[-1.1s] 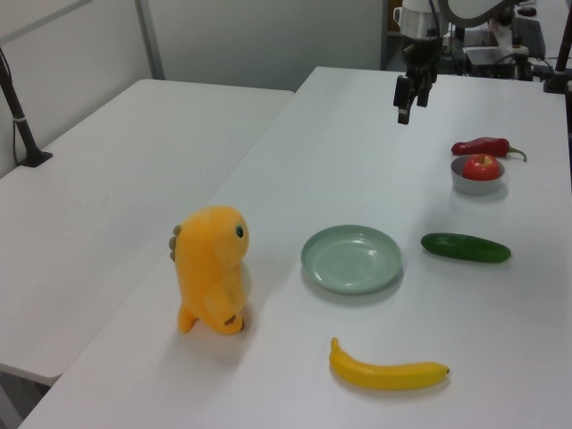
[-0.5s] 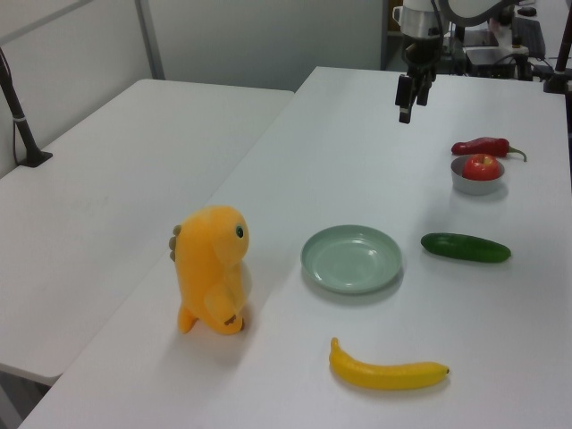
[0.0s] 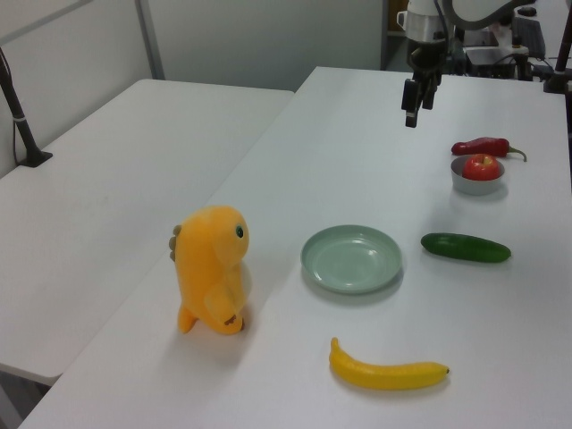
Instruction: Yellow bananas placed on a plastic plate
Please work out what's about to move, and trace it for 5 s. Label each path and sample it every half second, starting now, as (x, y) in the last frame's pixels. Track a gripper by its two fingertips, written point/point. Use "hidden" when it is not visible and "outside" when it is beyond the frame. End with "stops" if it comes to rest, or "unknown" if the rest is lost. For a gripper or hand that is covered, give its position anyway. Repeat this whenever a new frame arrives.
yellow banana: (384, 373) (384, 373) (384, 373) (384, 373) (384, 373) (384, 373) (384, 371) (368, 343) (341, 296) (325, 242) (347, 234)
gripper: (429, 111)/(413, 128) (442, 125)/(431, 145) (438, 156)/(430, 180) (416, 217)/(406, 243) (413, 276)/(406, 308) (393, 337)/(388, 378) (381, 361)/(377, 391) (370, 362)/(368, 375) (340, 311)/(337, 322) (320, 241)/(314, 249) (342, 233)/(337, 242)

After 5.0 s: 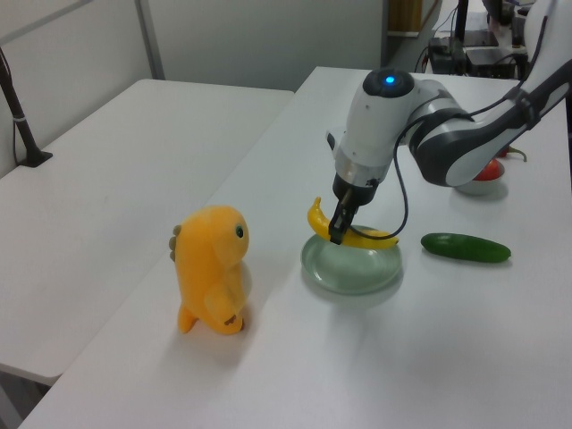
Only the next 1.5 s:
yellow banana: (347, 233) (351, 256) stops
gripper: (342, 233)/(337, 242) (351, 223)/(338, 249) (367, 204)/(350, 234) (406, 125)/(387, 149)

